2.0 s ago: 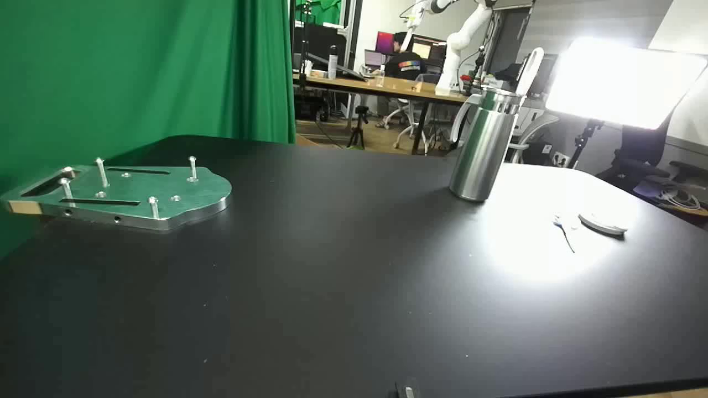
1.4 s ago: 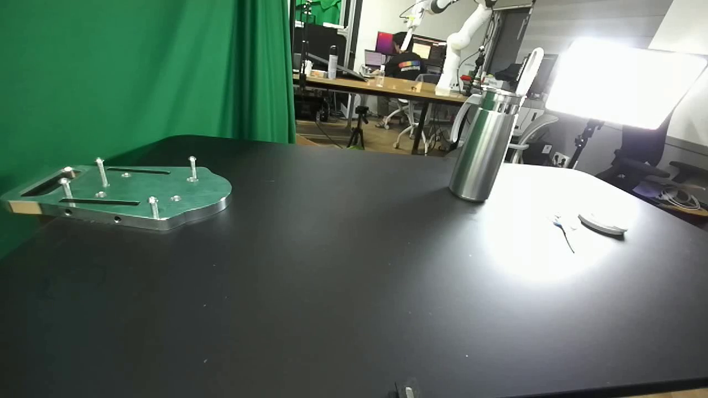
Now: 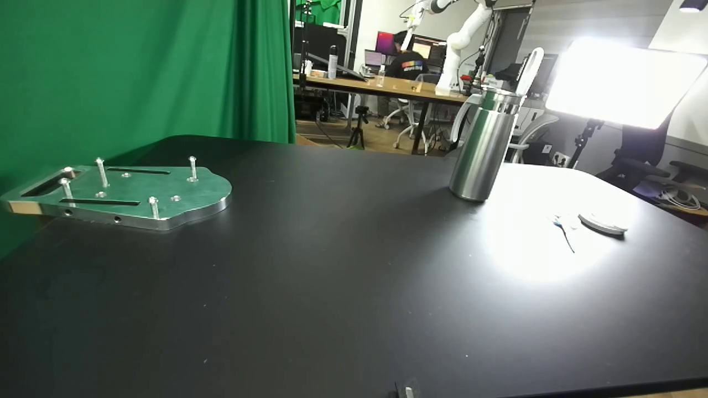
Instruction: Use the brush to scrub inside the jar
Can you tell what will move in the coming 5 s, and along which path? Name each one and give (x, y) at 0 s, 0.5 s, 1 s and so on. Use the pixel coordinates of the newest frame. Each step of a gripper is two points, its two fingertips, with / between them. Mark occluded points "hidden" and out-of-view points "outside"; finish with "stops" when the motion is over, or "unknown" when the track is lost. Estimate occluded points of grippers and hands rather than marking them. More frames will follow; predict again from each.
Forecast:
white bottle brush: (504, 116) (504, 116) (504, 116) (504, 116) (504, 116) (504, 116) (504, 116) (503, 116) (496, 93) (496, 65) (492, 96)
gripper: (688, 7)/outside (618, 35)/(572, 20) (561, 56)/(523, 42) (559, 55)/(521, 42) (558, 56)/(520, 43) (555, 72)/(521, 63) (540, 82)/(525, 78) (531, 80)/(525, 79) (534, 43)/(528, 41) (542, 1)/outside (530, 47)/(524, 46)

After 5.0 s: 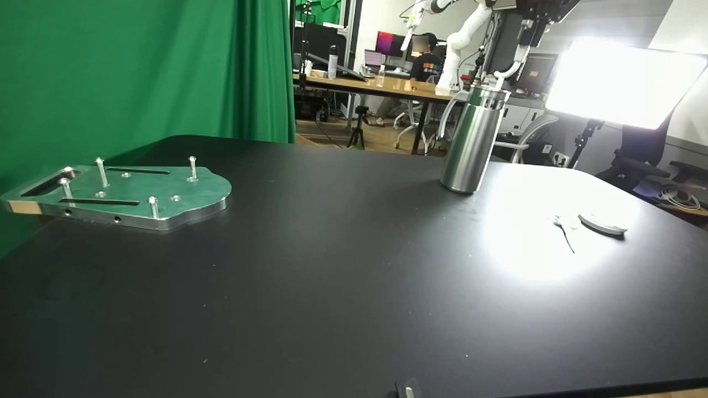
white bottle brush: (492, 96) (497, 112) (495, 106) (492, 94) (490, 112) (487, 108) (487, 73) (481, 96) (480, 108) (480, 106) (477, 90)
gripper: (530, 47)/(524, 46) (520, 81)/(514, 80) (524, 58)/(518, 57) (530, 22)/(524, 21) (506, 83)/(501, 83) (504, 71)/(499, 71) (521, 16)/(516, 15) (511, 52)/(506, 51) (502, 76)/(498, 75) (503, 70)/(498, 69) (507, 40)/(503, 39)

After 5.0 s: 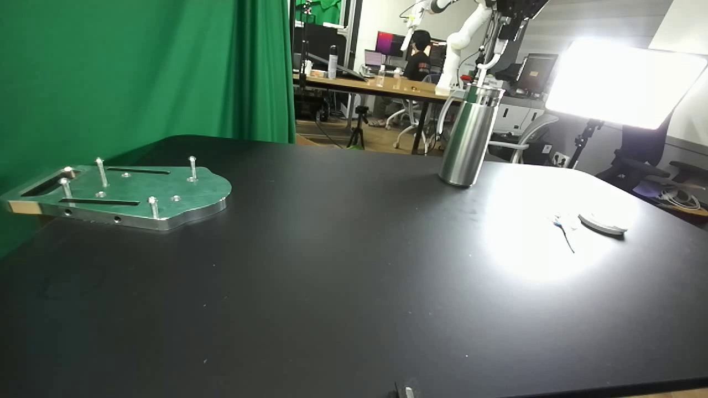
white bottle brush: (477, 90) (476, 96) (475, 104) (474, 107) (475, 109) (475, 109) (473, 107) (476, 86) (479, 70) (483, 83) (483, 97)
gripper: (507, 40)/(503, 39) (503, 47)/(499, 47) (493, 67)/(488, 66) (485, 78)/(481, 77) (489, 80)/(485, 80) (489, 81)/(485, 81) (489, 76)/(485, 75) (499, 44)/(495, 43) (512, 7)/(508, 5) (512, 33)/(508, 32) (515, 51)/(510, 50)

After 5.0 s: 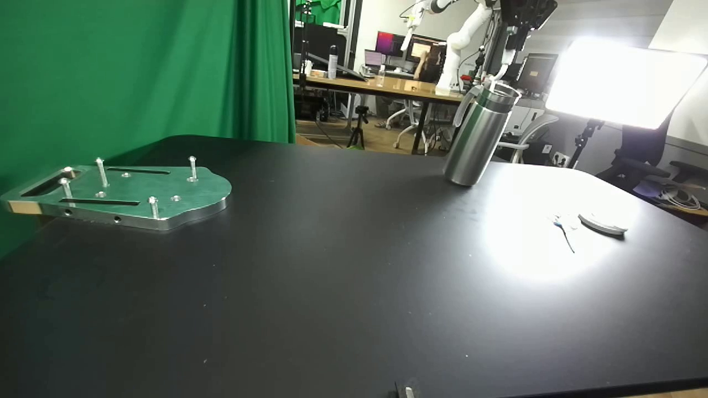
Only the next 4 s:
white bottle brush: (483, 97) (486, 102) (488, 104) (488, 106) (488, 110) (489, 110) (489, 96) (495, 93) (492, 111)
gripper: (515, 51)/(510, 50) (516, 54)/(511, 53) (517, 55)/(511, 54) (511, 61)/(506, 61) (504, 76)/(498, 75) (504, 77)/(499, 76) (515, 45)/(510, 44) (536, 14)/(525, 13) (559, 30)/(530, 25)

